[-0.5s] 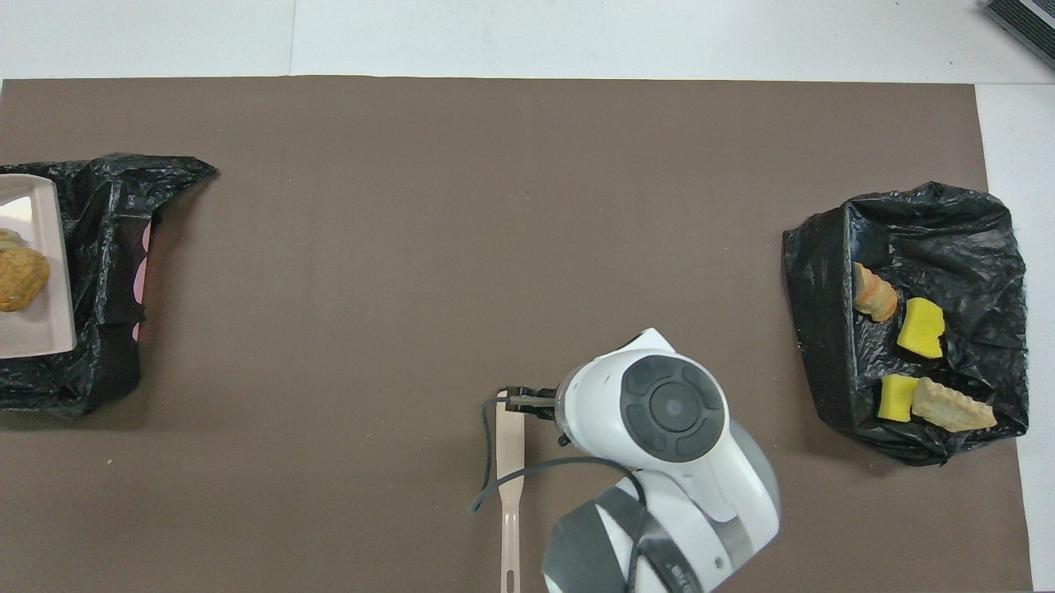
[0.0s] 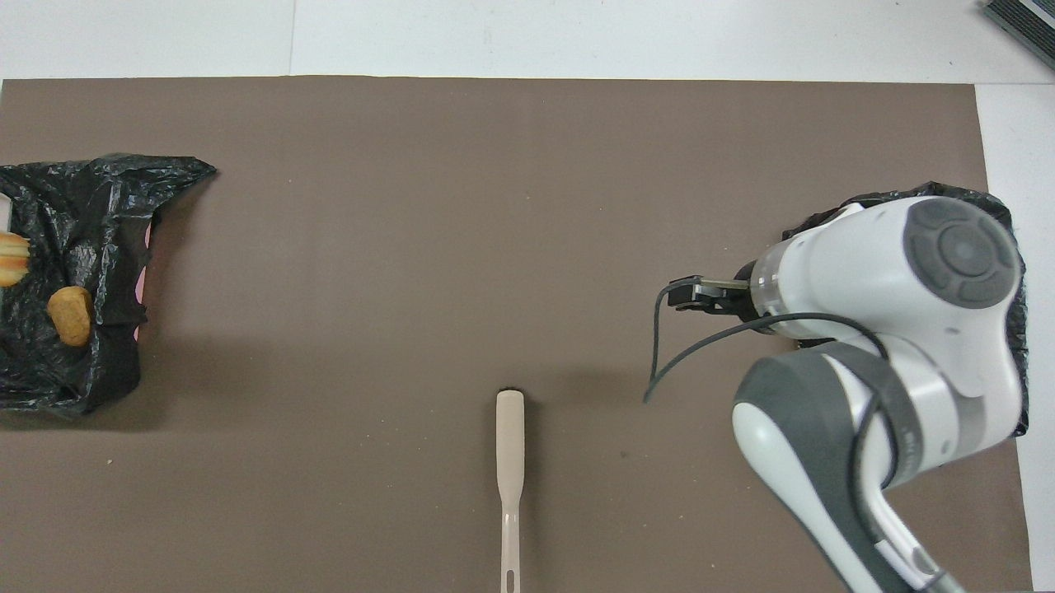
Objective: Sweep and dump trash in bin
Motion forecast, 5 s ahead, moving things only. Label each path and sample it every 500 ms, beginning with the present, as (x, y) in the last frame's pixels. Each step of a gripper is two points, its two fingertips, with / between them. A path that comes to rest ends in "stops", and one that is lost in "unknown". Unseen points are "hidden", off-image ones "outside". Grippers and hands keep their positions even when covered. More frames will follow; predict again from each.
beige dustpan: (2, 214) (16, 228) (30, 242) (157, 231) (283, 221) (402, 236) (463, 247) (516, 249) (526, 260) stops
robot's left gripper: outside outside outside (61, 280)/(46, 256) (222, 295)/(199, 281) (369, 322)/(344, 314) (487, 338)/(465, 332) (512, 317)/(490, 315) (519, 317)/(485, 314) (447, 272)/(380, 276) (309, 216)/(237, 227)
robot's right gripper: (798, 301)/(726, 291) (1015, 298)/(927, 287) outside/(967, 312) (1050, 338)/(952, 334) (1049, 333)/(952, 329) outside/(957, 326) (1053, 325)/(955, 321) (1053, 329)/(955, 335) outside/(960, 336) outside/(960, 336) outside/(968, 330)

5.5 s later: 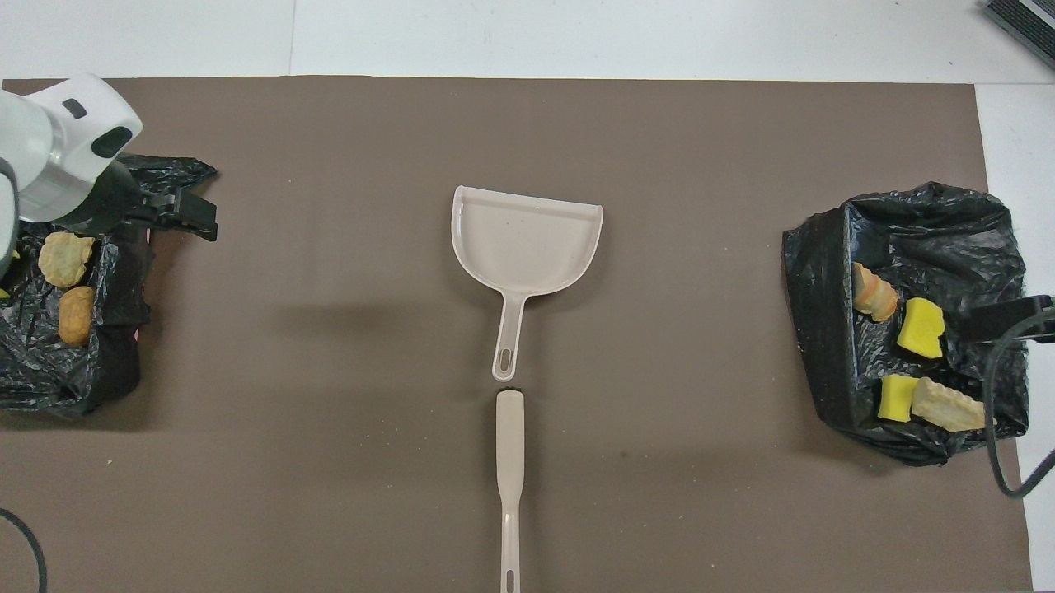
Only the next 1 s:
robot's left gripper: (203, 228)/(129, 230) (160, 228)/(83, 232) (134, 257)/(50, 260)

